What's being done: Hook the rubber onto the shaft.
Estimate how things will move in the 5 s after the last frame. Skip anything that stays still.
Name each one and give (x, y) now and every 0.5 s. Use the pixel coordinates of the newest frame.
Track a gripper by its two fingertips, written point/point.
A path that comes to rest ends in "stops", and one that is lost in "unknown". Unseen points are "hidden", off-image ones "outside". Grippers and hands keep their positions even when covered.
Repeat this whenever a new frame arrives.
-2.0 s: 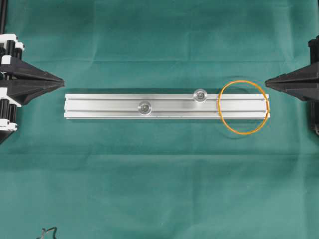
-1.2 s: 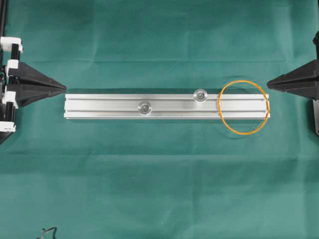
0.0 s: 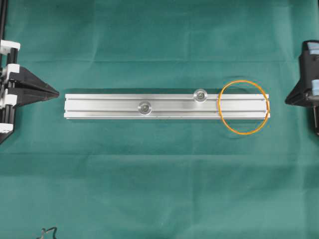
robot's right gripper: (288, 103)/(288, 103) (298, 102)/(298, 101) (301, 106)/(301, 97) (300, 120)/(302, 83) (300, 120)/(302, 83) (276, 120)/(278, 83) (260, 121)/(262, 85) (259, 122)/(262, 85) (254, 131)/(255, 96) (243, 141)/(244, 108) (240, 150)/(240, 117)

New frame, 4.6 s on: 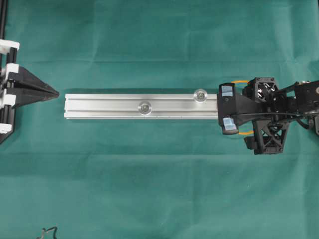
orange rubber ring: (243, 107) (243, 107) (243, 107) (243, 107) (243, 107) (244, 109) (244, 109) (244, 111) (245, 107) (243, 104) (219, 101)
robot's right gripper: (242, 143)/(244, 110) (240, 151)/(240, 119) (244, 152)/(243, 121) (242, 153)/(242, 122) (242, 149)/(242, 127) (243, 138)/(243, 136) (241, 138)/(242, 137) (245, 136)/(245, 134) (252, 130)/(252, 128) (252, 128)/(252, 126) (225, 125)/(225, 122)

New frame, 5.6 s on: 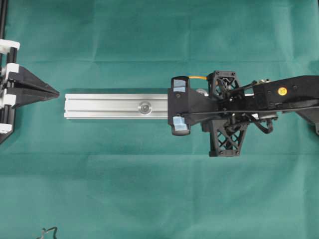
orange rubber ring: (197, 101) (194, 101) (195, 103) (195, 104) (195, 104) (195, 104) (194, 109) (194, 115) (198, 119) (199, 122) (197, 122)
robot's right gripper: (202, 122)/(202, 120) (199, 122)/(200, 120) (200, 123)/(200, 121) (199, 125)/(199, 123) (199, 125)/(199, 122) (199, 125)/(199, 123) (199, 129)/(200, 127) (195, 137)/(195, 135) (196, 145)/(196, 143) (197, 152)/(197, 150) (196, 153)/(196, 150)

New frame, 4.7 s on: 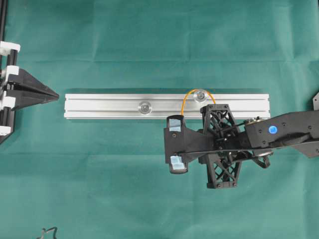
orange rubber ring: (199, 123) (196, 122) (190, 120) (187, 118) (190, 114) (189, 110) (185, 106) (181, 103) (176, 101) (173, 100) (172, 99)
robot's right gripper: (197, 152)/(197, 150) (192, 154)/(192, 151) (175, 152)/(175, 150) (170, 150)/(171, 148) (180, 148)/(182, 146) (179, 145)/(181, 144) (167, 133)/(169, 132) (154, 128)/(156, 127) (145, 123)/(146, 123) (138, 121)/(140, 120) (134, 117)/(136, 116)

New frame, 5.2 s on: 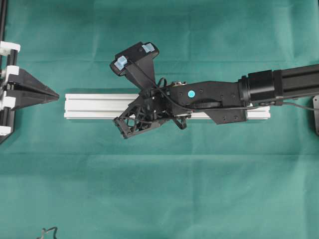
robot's right gripper: (133, 114)/(135, 113) (131, 114)/(133, 113) (131, 113)/(133, 112) (130, 114)/(132, 113) (130, 114)/(131, 113) (130, 115)/(131, 114) (130, 116)/(132, 115) (132, 120)/(133, 119) (146, 124)/(147, 123) (158, 123)/(160, 122) (164, 122)/(166, 121)

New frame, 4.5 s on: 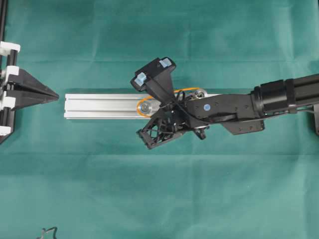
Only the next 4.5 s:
robot's right gripper: (158, 123)/(160, 122) (164, 122)/(166, 121) (159, 125)/(168, 120) (151, 130)/(176, 115) (149, 128)/(175, 112) (158, 117)/(185, 101) (165, 114)/(192, 97) (167, 117)/(190, 93) (174, 121)/(184, 87) (176, 121)/(183, 88)

